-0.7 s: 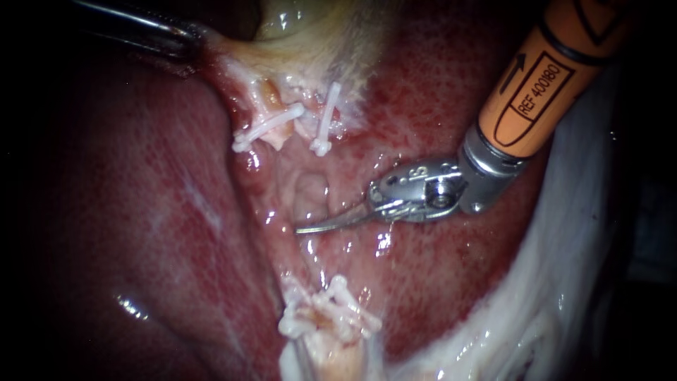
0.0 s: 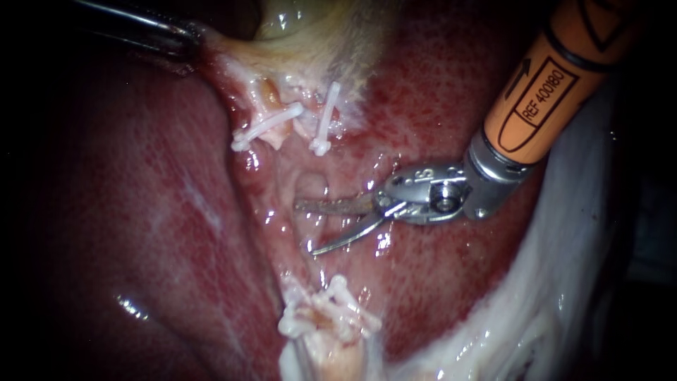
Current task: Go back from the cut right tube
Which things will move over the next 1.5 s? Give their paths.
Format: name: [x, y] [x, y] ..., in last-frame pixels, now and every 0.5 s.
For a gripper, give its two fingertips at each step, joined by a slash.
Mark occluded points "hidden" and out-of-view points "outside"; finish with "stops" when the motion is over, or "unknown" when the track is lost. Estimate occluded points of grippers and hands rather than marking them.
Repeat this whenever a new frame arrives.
gallbladder with white clips: [299, 61] [299, 61] [299, 61] [315, 70]
left gripper: [218, 47]/[202, 71] [218, 47]/[202, 71] [218, 48]/[202, 72] [235, 68]/[217, 90]
right gripper: [294, 203]/[312, 253] [340, 208]/[347, 262] [423, 180]/[428, 240] [427, 175]/[433, 236]

